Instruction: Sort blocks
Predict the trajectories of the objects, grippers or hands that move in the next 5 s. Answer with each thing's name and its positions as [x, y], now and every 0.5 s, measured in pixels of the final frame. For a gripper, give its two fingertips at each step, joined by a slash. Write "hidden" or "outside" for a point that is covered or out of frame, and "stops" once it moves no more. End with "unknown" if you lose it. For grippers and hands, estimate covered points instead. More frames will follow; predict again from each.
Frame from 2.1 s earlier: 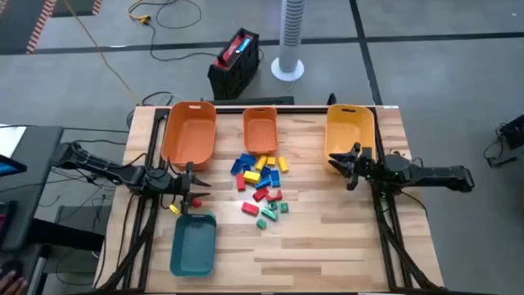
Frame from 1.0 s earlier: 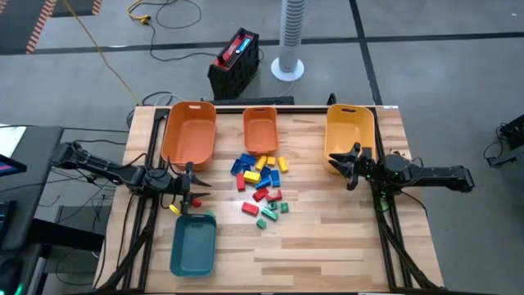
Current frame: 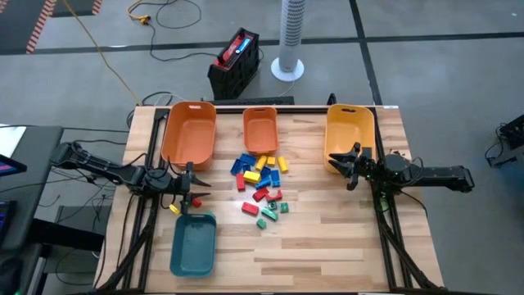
yellow block: [251, 177] [251, 177] [251, 177] [251, 177] [251, 177] [251, 177] [251, 177] [251, 176] [250, 173] [257, 166] [309, 143]
robot's right gripper: [328, 161]/[329, 156] [328, 161]/[329, 156] [329, 160]/[330, 155] [329, 164]/[330, 157] [302, 171]/[303, 164] [261, 183]/[264, 168] [246, 186]/[252, 171] [247, 186]/[253, 172] [250, 181]/[255, 172] [255, 173]/[257, 168] [324, 151]/[329, 148]

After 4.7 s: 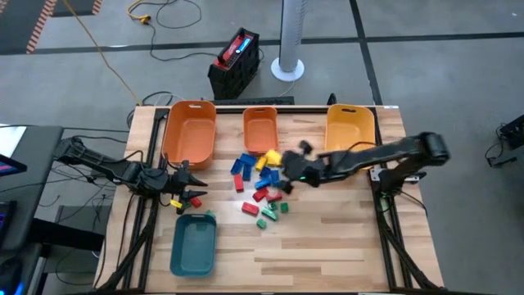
yellow block: [273, 157] [333, 133] [336, 134] [339, 135] [338, 137] [338, 138] [342, 140] [345, 141] [339, 157] stops
robot's left gripper: [208, 186]/[208, 193] [208, 182]/[208, 189] [209, 182]/[209, 188] [205, 150]/[208, 156] [201, 134]/[205, 137] [209, 116]/[214, 118] [230, 108]/[235, 110] [230, 115]/[234, 119] [223, 125]/[226, 131] [212, 164]/[213, 169] [232, 181]/[233, 186]
robot's right gripper: [277, 164]/[280, 159] [334, 152]/[339, 149] [343, 157]/[348, 154] [340, 141]/[344, 139] [338, 151]/[342, 150] [343, 148]/[347, 146] [347, 144]/[351, 141] [343, 150]/[347, 147] [335, 155]/[347, 150] [305, 124]/[315, 116] [298, 127]/[306, 115]

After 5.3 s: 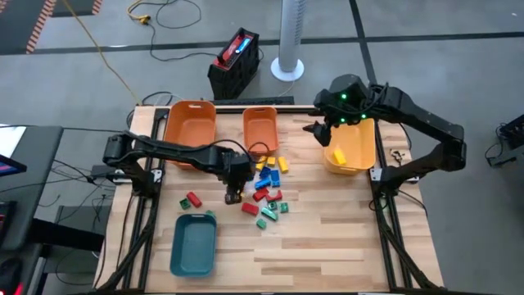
robot's left gripper: [241, 180]/[241, 189] [246, 179]/[238, 189] [239, 180]/[230, 188] [240, 182]/[232, 190] [234, 183]/[230, 188] [230, 158]/[230, 164] [197, 147]/[201, 150] [194, 146]/[205, 151] [211, 126]/[220, 134] [240, 155]/[245, 166] [252, 202]/[251, 216]
robot's right gripper: [303, 128]/[309, 115] [303, 137]/[307, 123] [302, 137]/[307, 123] [301, 136]/[306, 122] [299, 134]/[304, 120] [301, 132]/[306, 118] [299, 129]/[305, 116] [299, 129]/[305, 116] [301, 123]/[307, 111] [315, 113]/[322, 101] [320, 122]/[326, 108]

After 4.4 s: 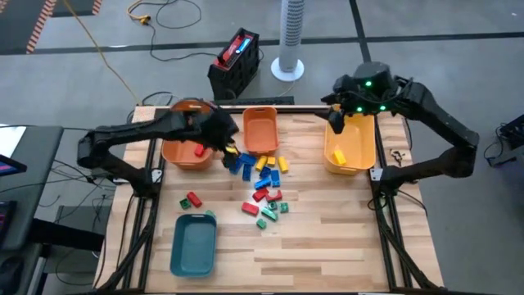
red block: [250, 209] hidden hidden hidden hidden hidden [196, 134] [194, 143] [190, 146] stops
robot's left gripper: [236, 144]/[242, 155] [252, 195]/[252, 209] [254, 204]/[254, 217] [251, 206]/[249, 217] [248, 200]/[248, 206] [243, 178]/[244, 184] [202, 133]/[206, 137] [192, 142]/[199, 147] [201, 119]/[213, 127] [205, 120]/[215, 131] [204, 122]/[213, 134]
robot's right gripper: [313, 114]/[320, 102] [320, 121]/[327, 108] [319, 127]/[323, 112] [321, 129]/[325, 114] [321, 128]/[325, 113] [320, 127]/[325, 112] [318, 121]/[323, 107] [308, 128]/[315, 114] [297, 186]/[293, 171] [275, 216]/[279, 202] [270, 222]/[276, 208]

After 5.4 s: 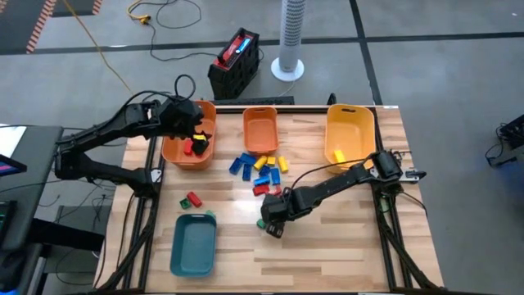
long green block: hidden hidden [266, 150] [268, 131] [267, 137] [266, 142] stops
robot's left gripper: [203, 124]/[212, 136] [208, 129]/[213, 144] [221, 124]/[227, 138] [225, 121]/[234, 132] [224, 120]/[234, 130] [236, 146]/[243, 157] [237, 162]/[246, 170] [235, 159]/[242, 168] [234, 161]/[240, 170] [232, 162]/[237, 171] [232, 165]/[235, 170]
robot's right gripper: [271, 220]/[277, 210] [267, 204]/[269, 201] [267, 151]/[270, 147] [272, 137]/[274, 134] [266, 138]/[269, 129] [279, 118]/[283, 108] [294, 121]/[300, 112] [291, 125]/[296, 116] [289, 129]/[294, 119] stops

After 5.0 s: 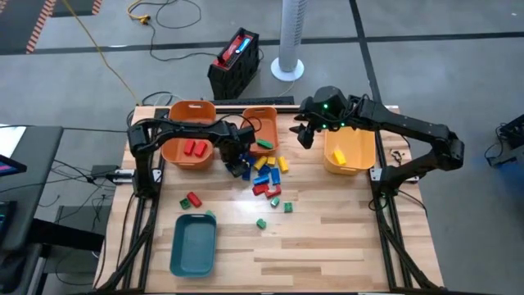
blue block: [232, 164] [216, 192] [201, 221] hidden hidden hidden [202, 243] stops
robot's left gripper: [232, 165]/[235, 170] [230, 157]/[233, 162] [198, 223]/[199, 229] [192, 241]/[195, 246] [194, 236]/[198, 240] [198, 242]/[204, 249] [188, 216]/[194, 222] [189, 194]/[190, 203] [199, 195]/[194, 202] stops
robot's right gripper: [289, 130]/[294, 119] [291, 124]/[296, 114] [296, 104]/[303, 95] [292, 102]/[298, 93] [293, 104]/[299, 95] [292, 105]/[298, 96] [291, 104]/[298, 95] [288, 107]/[294, 97] stops

